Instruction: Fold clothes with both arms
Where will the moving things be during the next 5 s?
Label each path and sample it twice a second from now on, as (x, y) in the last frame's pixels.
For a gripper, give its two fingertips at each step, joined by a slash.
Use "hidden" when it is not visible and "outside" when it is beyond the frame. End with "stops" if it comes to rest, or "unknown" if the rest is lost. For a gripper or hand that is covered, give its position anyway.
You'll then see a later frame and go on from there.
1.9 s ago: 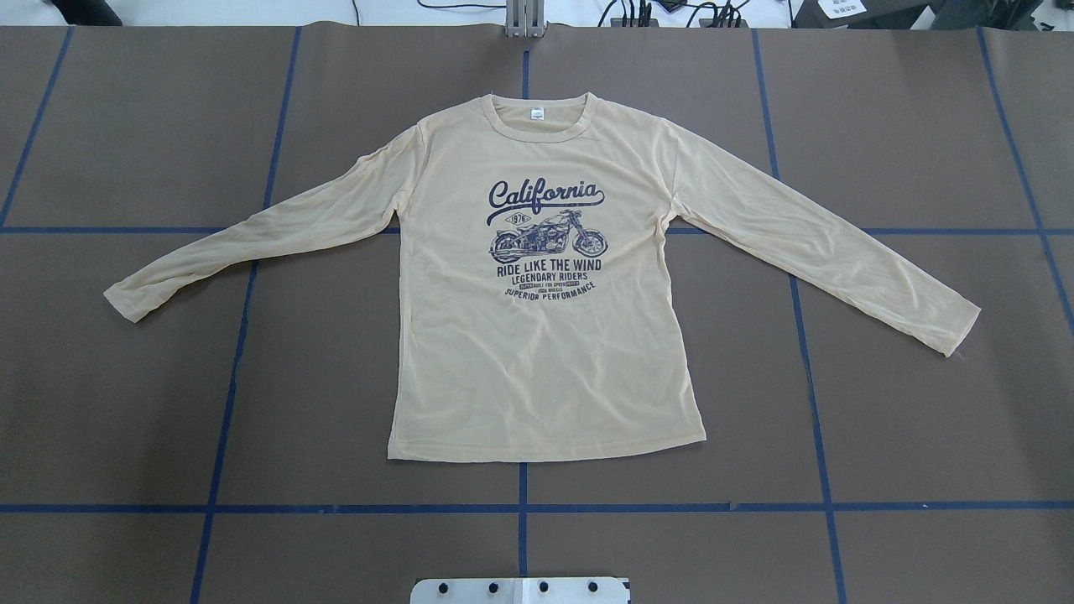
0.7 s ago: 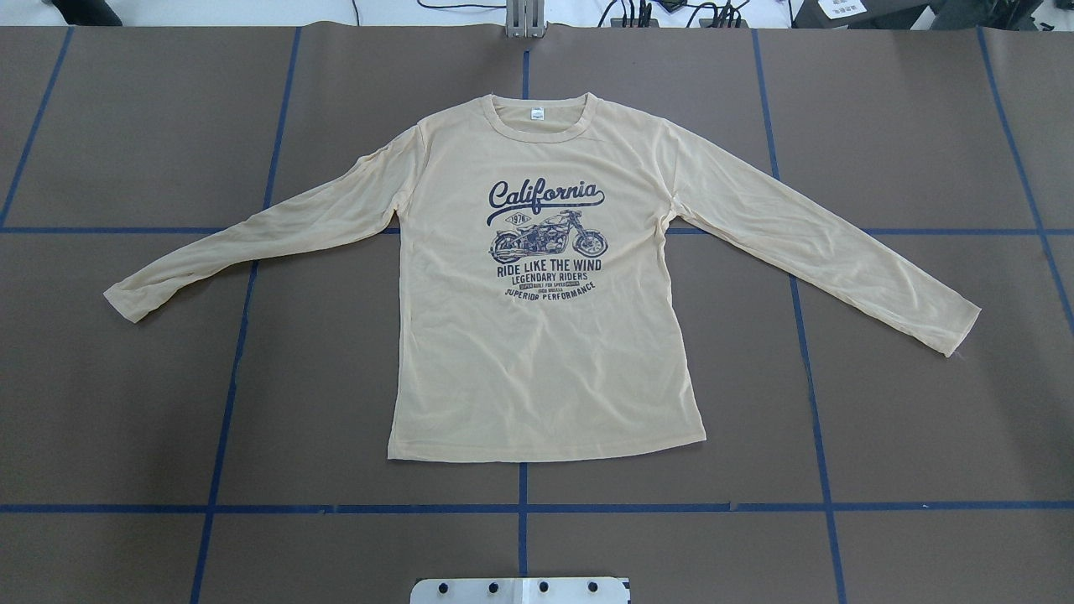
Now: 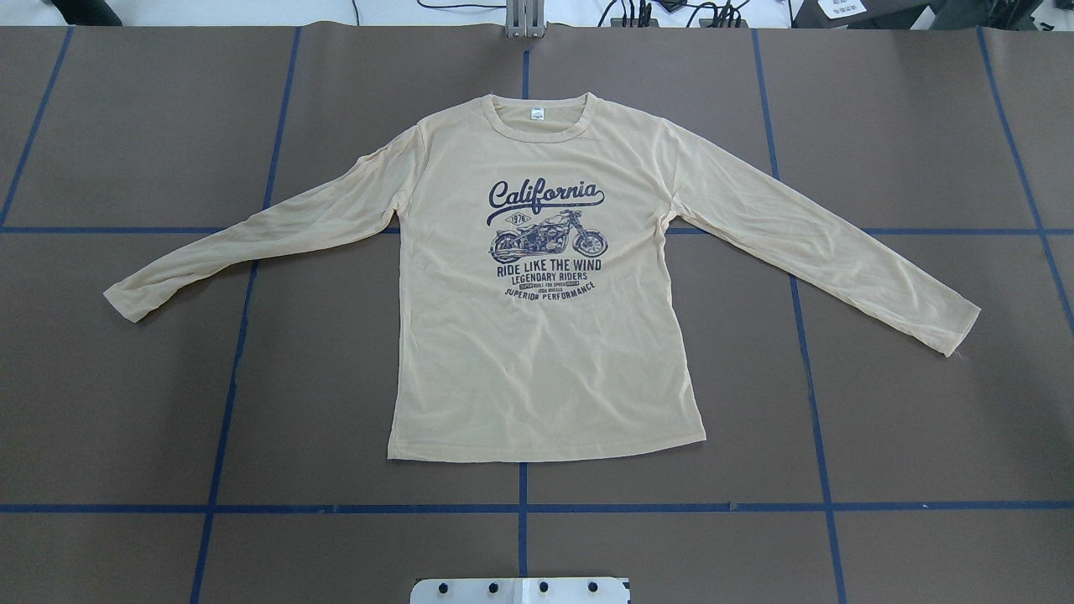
robot's right gripper: outside (962, 216)/(1020, 205) (961, 277)/(1013, 266) (952, 297)/(1000, 285) (950, 305)/(993, 295) (950, 310)/(987, 300) (955, 308)/(976, 303) (960, 304)/(964, 302) (953, 282)/(953, 282) (907, 203)/(907, 203) (767, 133)/(767, 133)

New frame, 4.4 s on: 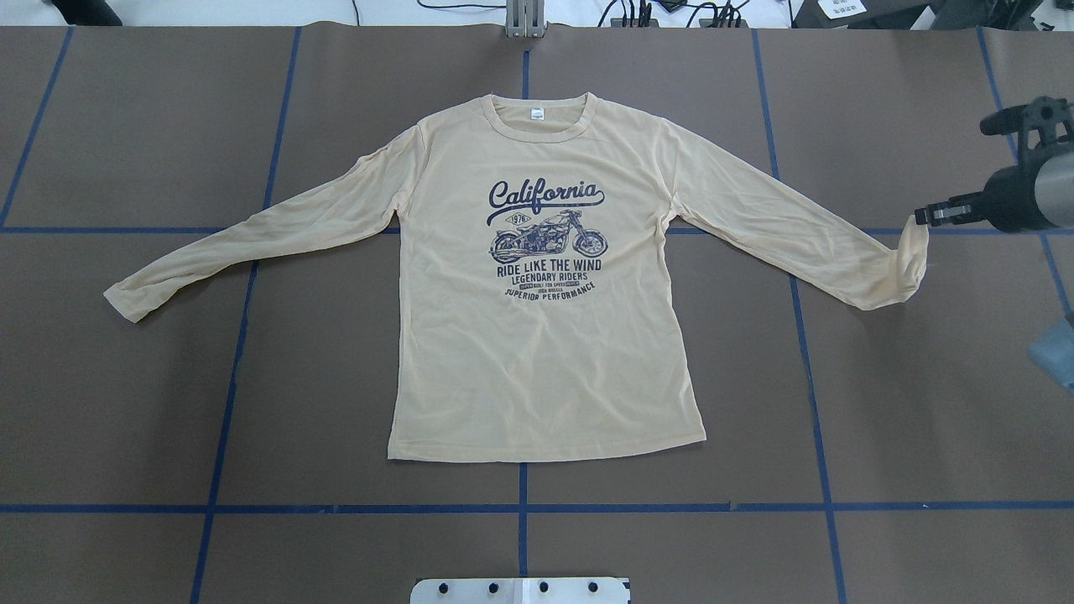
cream long-sleeve shirt: (540, 273) (531, 273) (522, 273) (513, 274) (509, 276) stops
robot's left gripper: outside outside outside outside outside outside outside outside (13, 199)/(66, 214) (72, 256)/(120, 264) (94, 271)/(123, 275)
robot's right gripper: (917, 216)/(917, 216) (793, 137)/(793, 137) (622, 117)/(622, 117) (483, 112)/(483, 112) (423, 139)/(423, 139) (405, 153)/(414, 153) (384, 129)/(442, 130) (508, 116)/(576, 115) (699, 148)/(768, 139) (762, 170)/(831, 157) (765, 170)/(833, 157)

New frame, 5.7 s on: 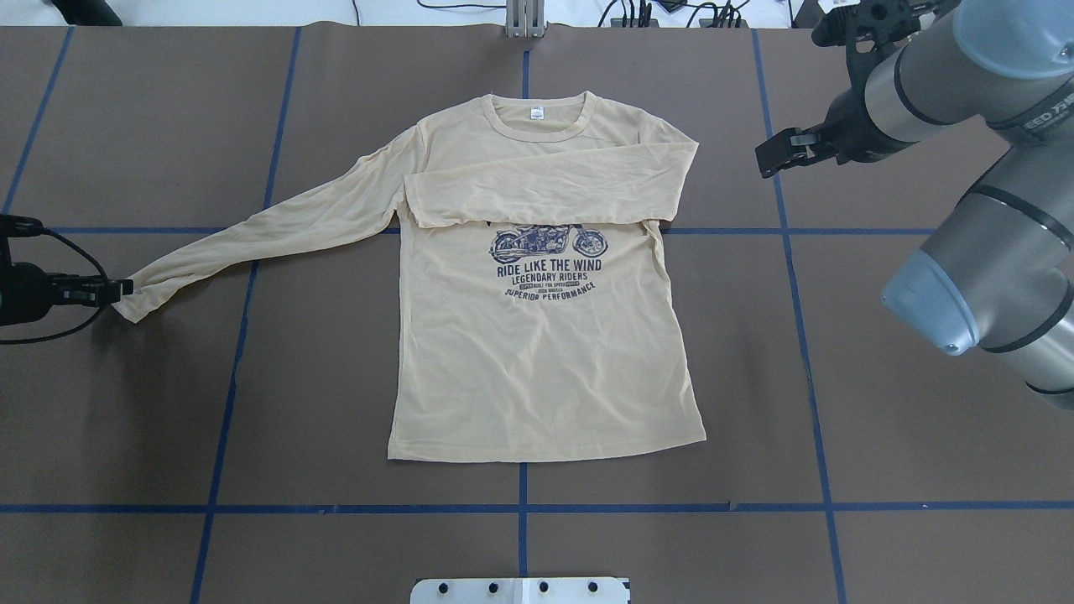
cream long-sleeve shirt: (505, 279) (505, 279) (505, 279) (506, 279) (514, 278) (524, 277) (534, 277) stops
robot's left gripper: (107, 282)/(133, 287) (114, 287)/(135, 291) (121, 290)/(128, 292) (135, 281)/(136, 281) (237, 208)/(238, 208) (355, 143)/(356, 143) (469, 117)/(471, 117) (546, 126)/(548, 126) (595, 134)/(597, 134) (617, 138)/(627, 134) (581, 153)/(635, 141)

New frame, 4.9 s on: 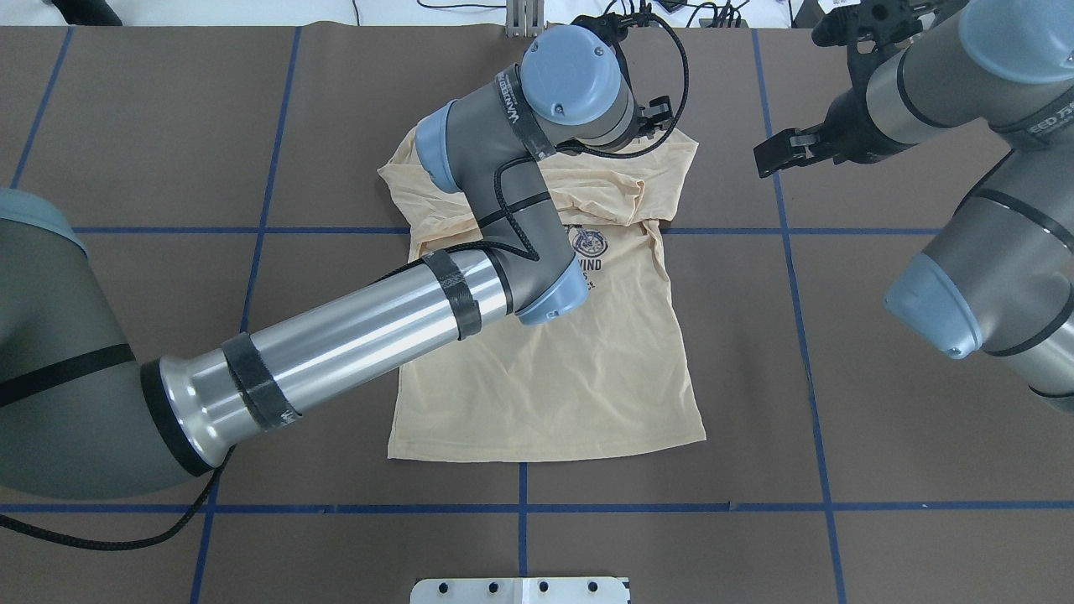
robot's left gripper: (601, 145)/(644, 133) (496, 189)/(557, 185) (369, 252)/(430, 258) (365, 367)/(426, 368) (377, 442)/(436, 441) (390, 452)/(435, 451) (393, 450)/(432, 450) (389, 439)/(426, 439) (390, 442)/(423, 442) (409, 441)/(411, 441) (414, 434)/(415, 434)
robot's right gripper: (761, 170)/(830, 157) (729, 190)/(799, 187) (678, 281)/(748, 287) (677, 374)/(749, 380) (674, 380)/(746, 385) stops

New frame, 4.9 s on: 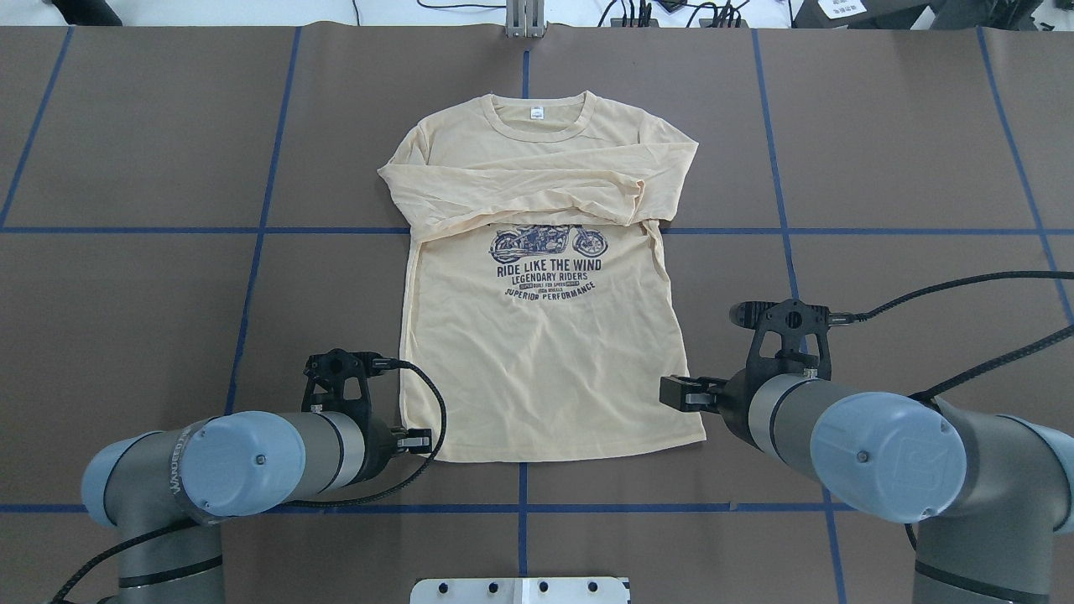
cream long-sleeve shirt: (540, 279) (540, 279) (540, 279) (540, 279) (540, 279) (540, 279) (540, 279) (540, 279) (543, 337) (545, 396) (544, 396)
robot's left gripper: (413, 436)/(414, 436) (415, 432)/(416, 432) (416, 428)/(418, 428) (417, 425)/(418, 425) (417, 425)/(418, 425) (416, 424)/(418, 424) (416, 424)/(417, 424) (417, 423)/(419, 423) (406, 450)/(408, 450) (408, 586)/(410, 586) (393, 446)/(394, 446)
robot's right gripper: (675, 383)/(745, 387) (698, 389)/(764, 393) (712, 402)/(762, 404) (691, 418)/(736, 418) (688, 437)/(724, 436) (686, 446)/(717, 444) (693, 444)/(698, 444) (697, 424)/(697, 424) (710, 455)/(710, 455) (732, 599)/(732, 599) (682, 447)/(682, 447)

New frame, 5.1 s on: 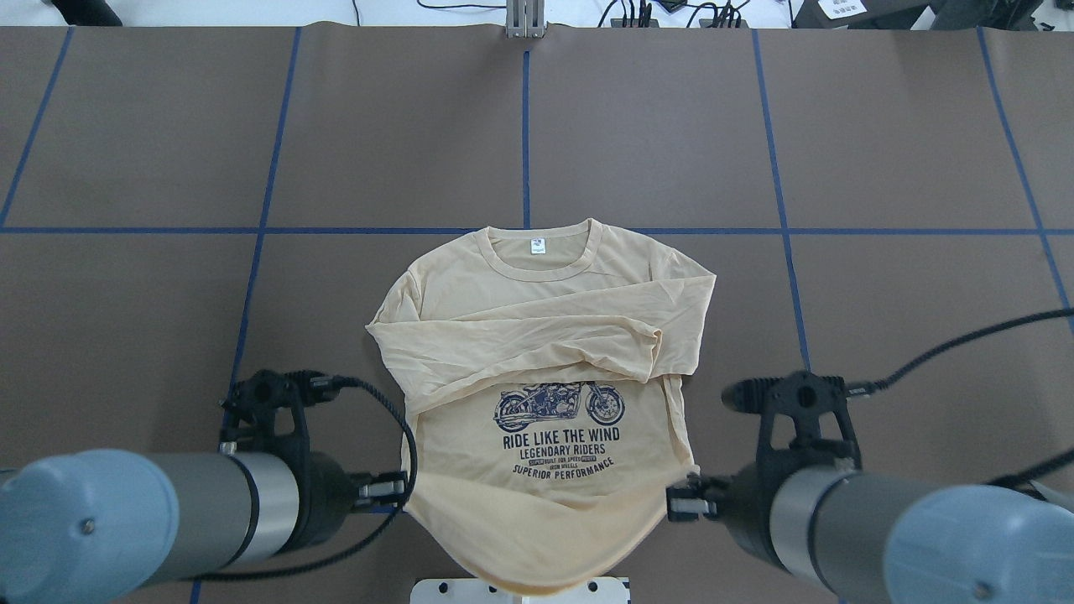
cream long-sleeve shirt: (544, 396) (542, 334) (544, 332) (546, 328) stops
robot's left gripper: (387, 391)/(388, 390) (379, 283)/(380, 283) (403, 269)/(404, 269) (419, 262)/(420, 262) (411, 234)/(413, 234) (385, 232)/(436, 228) (343, 300)/(404, 300) (389, 424)/(447, 421) (410, 441)/(448, 438) (396, 398)/(434, 395) (398, 397)/(433, 395)
robot's right gripper: (679, 394)/(679, 394) (705, 275)/(705, 275) (692, 244)/(692, 244) (692, 229)/(692, 229) (687, 212)/(697, 214) (656, 197)/(713, 201) (675, 201)/(741, 201) stops

